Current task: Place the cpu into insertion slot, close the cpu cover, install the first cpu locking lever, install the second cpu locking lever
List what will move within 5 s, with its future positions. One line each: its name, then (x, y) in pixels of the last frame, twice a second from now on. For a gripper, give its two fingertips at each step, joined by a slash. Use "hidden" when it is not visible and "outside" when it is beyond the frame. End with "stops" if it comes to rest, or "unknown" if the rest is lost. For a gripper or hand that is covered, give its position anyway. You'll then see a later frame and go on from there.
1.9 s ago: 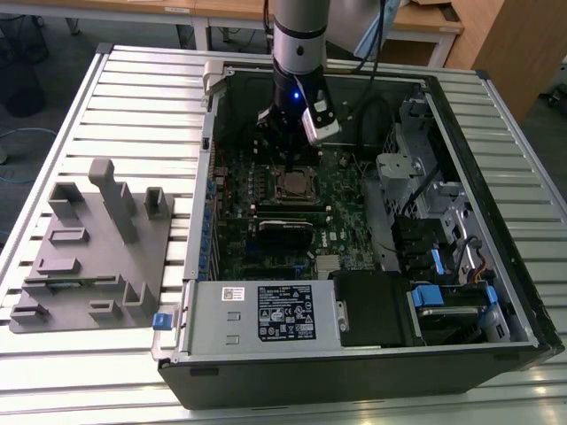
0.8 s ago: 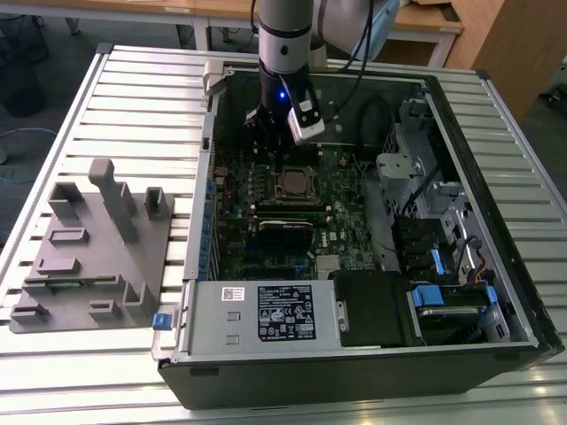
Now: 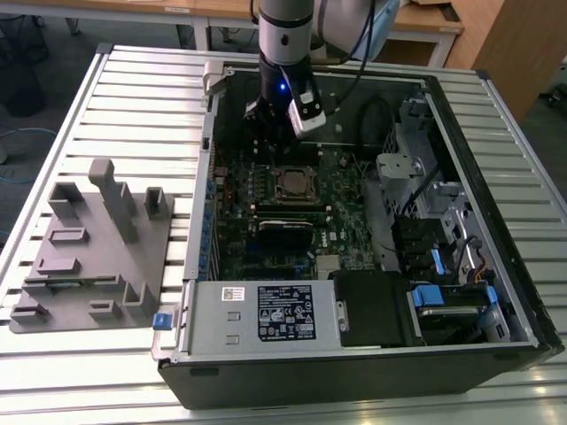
black robot gripper: (277, 161)/(282, 161) (275, 161)/(279, 161) (272, 161)/(276, 161) (269, 160)/(273, 160) (267, 159)/(272, 159) (267, 157)/(271, 157) (268, 154)/(272, 154) (268, 150)/(273, 150) stops

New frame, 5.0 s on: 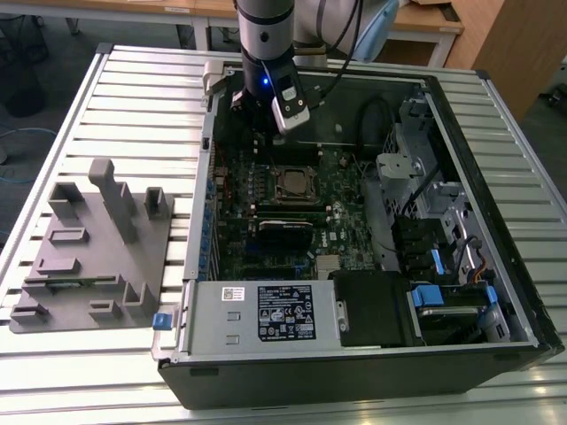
black robot gripper: (266, 149)/(270, 149) (265, 148)/(270, 148) (265, 148)/(269, 148) (265, 148)/(269, 148) (264, 147)/(269, 147) (263, 146)/(268, 146) (261, 146)/(265, 146) (258, 146)/(263, 146) (256, 146)/(261, 146) stops

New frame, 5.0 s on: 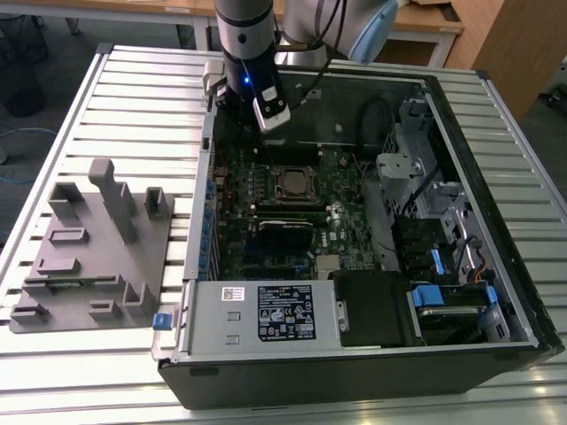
metal cpu locking lever: (268, 154) (270, 154) (271, 153) (273, 153) (274, 152) (278, 153) (282, 154) (286, 156) stops
black robot gripper: (252, 147)/(257, 147) (256, 147)/(260, 147) (259, 147)/(263, 147) (262, 148)/(266, 148) (265, 148)/(270, 148) (268, 148)/(272, 148) (271, 148)/(275, 148) (274, 148)/(278, 148) (276, 148)/(281, 148) stops

